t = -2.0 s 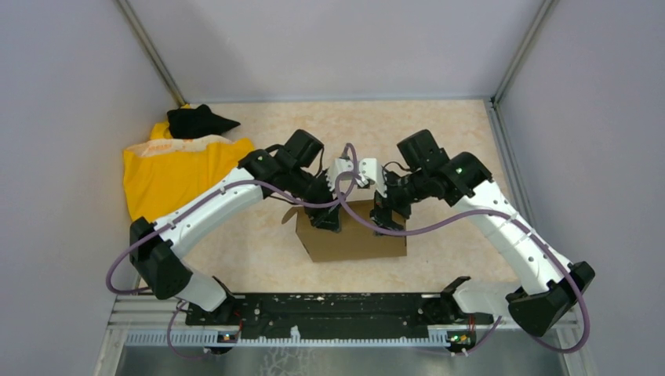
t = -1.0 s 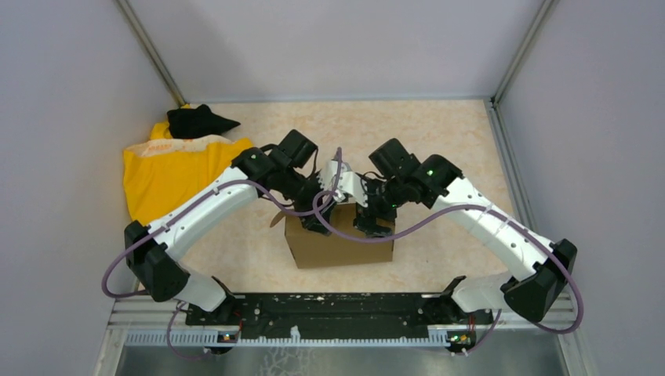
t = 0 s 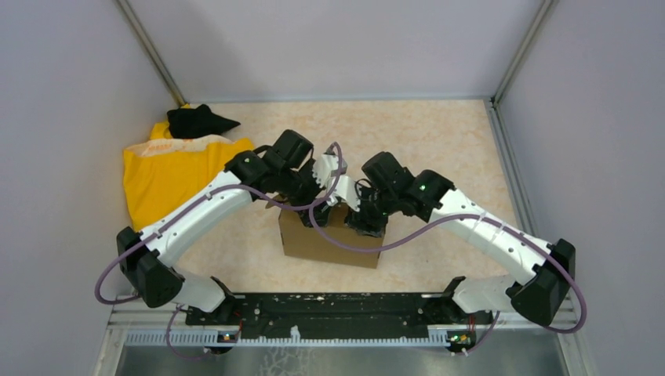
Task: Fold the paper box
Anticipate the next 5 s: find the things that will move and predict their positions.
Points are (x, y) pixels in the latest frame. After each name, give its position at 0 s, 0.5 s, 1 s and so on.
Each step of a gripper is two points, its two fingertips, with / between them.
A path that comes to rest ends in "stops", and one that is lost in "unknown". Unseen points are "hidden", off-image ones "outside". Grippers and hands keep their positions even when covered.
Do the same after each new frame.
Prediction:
brown cardboard box: (331, 234) (322, 226) (313, 218) (318, 226) (348, 243) (358, 234) (359, 222) (354, 221) (350, 221) stops
robot's left gripper: (315, 201)/(328, 225) (308, 186)/(325, 210) (297, 176)/(317, 200) (308, 186)/(322, 209) (331, 188)/(329, 216) (301, 162)/(317, 186) (283, 178)/(304, 195) (284, 173)/(306, 187) (278, 181)/(295, 192) (287, 188)/(295, 193) (295, 194)/(296, 195)
robot's right gripper: (358, 231)/(360, 212) (351, 228)/(354, 209) (342, 217)/(346, 197) (346, 222)/(349, 202) (380, 245)/(383, 226) (383, 238)/(389, 219) (385, 226)/(390, 206) (375, 224)/(378, 204) stops

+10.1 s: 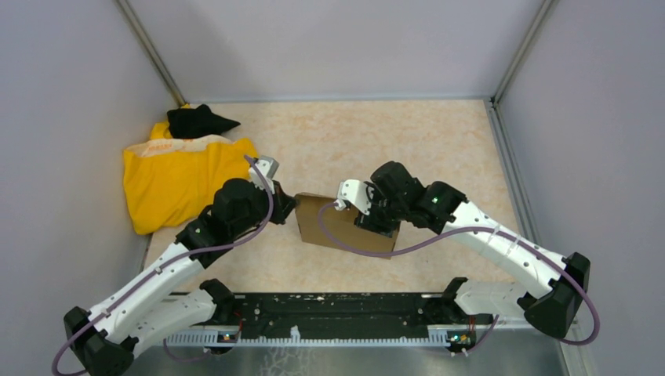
brown cardboard box: (347, 224) (346, 224) (343, 223) (336, 217) (336, 218) (337, 218) stops
robot's left gripper: (299, 202)/(299, 202) (298, 206)/(302, 207) (294, 208)/(303, 211) (282, 220)/(294, 222) (283, 183)/(293, 185) (302, 172)/(317, 177) (304, 183)/(315, 186) (305, 188)/(316, 191) (309, 191)/(318, 192) stops
robot's right gripper: (371, 226)/(375, 207) (370, 226)/(374, 206) (368, 225)/(372, 205) (361, 219)/(366, 201) (361, 219)/(366, 201) (360, 219)/(365, 200) (359, 219)/(364, 201) (358, 220)/(364, 201) (358, 220)/(363, 201) (357, 220)/(363, 201) (351, 221)/(359, 200)

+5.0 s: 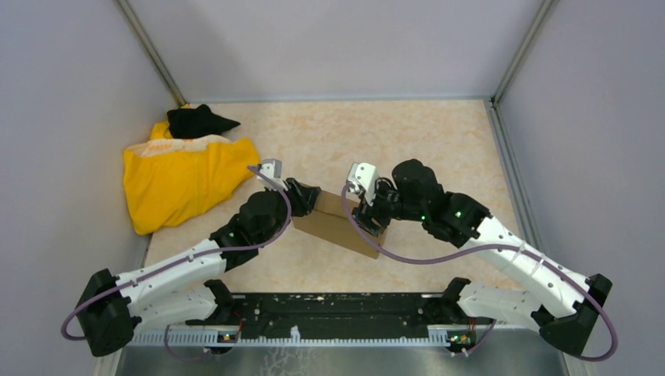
brown cardboard box: (340, 222) (341, 222) (342, 222) (343, 222) (344, 219) (344, 218) (343, 210) (342, 204) (340, 203) (341, 203) (345, 206)
robot's left gripper: (311, 191)/(320, 191) (312, 191)/(321, 191) (313, 190)/(322, 190) (314, 190)/(323, 190) (314, 190)/(323, 190) (314, 190)/(323, 190) (311, 189)/(321, 189) (308, 187)/(320, 187) (296, 196)/(297, 196) (300, 198)/(300, 198) (302, 199)/(303, 199)
robot's right gripper: (350, 220)/(358, 198) (361, 209)/(362, 207) (374, 224)/(375, 223) (371, 218)/(371, 218) (382, 207)/(382, 207) (386, 217)/(386, 217) (382, 214)/(382, 214) (386, 183)/(386, 183) stops

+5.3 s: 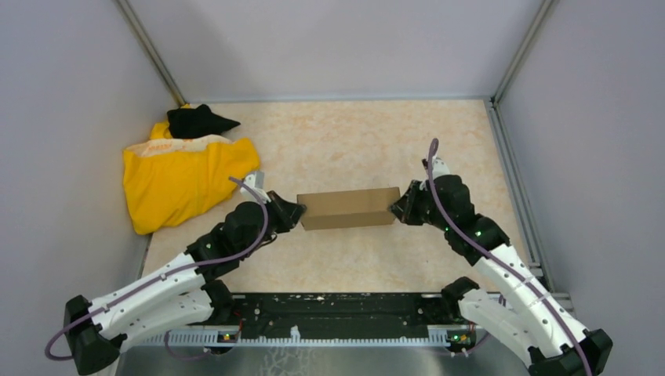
brown cardboard box: (348, 209) (354, 213) (358, 216) (356, 213) (349, 197) (342, 181) (334, 175) stops
robot's left gripper: (305, 210)/(305, 210) (292, 263)/(297, 263) (274, 231)/(302, 228) (285, 229)/(299, 229) (291, 217)/(304, 216) (283, 189)/(297, 188) (264, 179)/(290, 175) (242, 165)/(271, 161) (233, 179)/(262, 174) (221, 185)/(250, 182) (223, 191)/(251, 191)
robot's right gripper: (389, 208)/(389, 208) (389, 255)/(390, 255) (417, 211)/(427, 215) (417, 229)/(421, 230) (397, 209)/(401, 210) (383, 178)/(387, 179) (376, 174)/(396, 180) (392, 158)/(421, 156) (414, 174)/(445, 175) (445, 185)/(474, 196) (445, 187)/(474, 196)

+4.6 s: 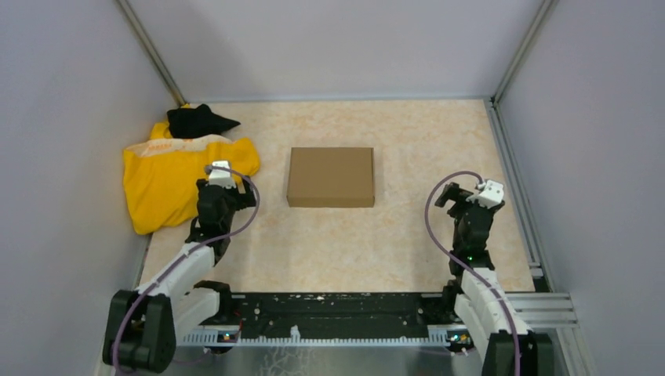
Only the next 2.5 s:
robot's left gripper: (221, 187)/(250, 185) (225, 188)/(252, 188) (234, 178)/(260, 181) (238, 178)/(264, 182) (230, 177)/(255, 180) (230, 179)/(255, 182)
robot's right gripper: (449, 185)/(478, 196) (444, 185)/(473, 195) (446, 172)/(476, 180) (436, 185)/(465, 191) stops

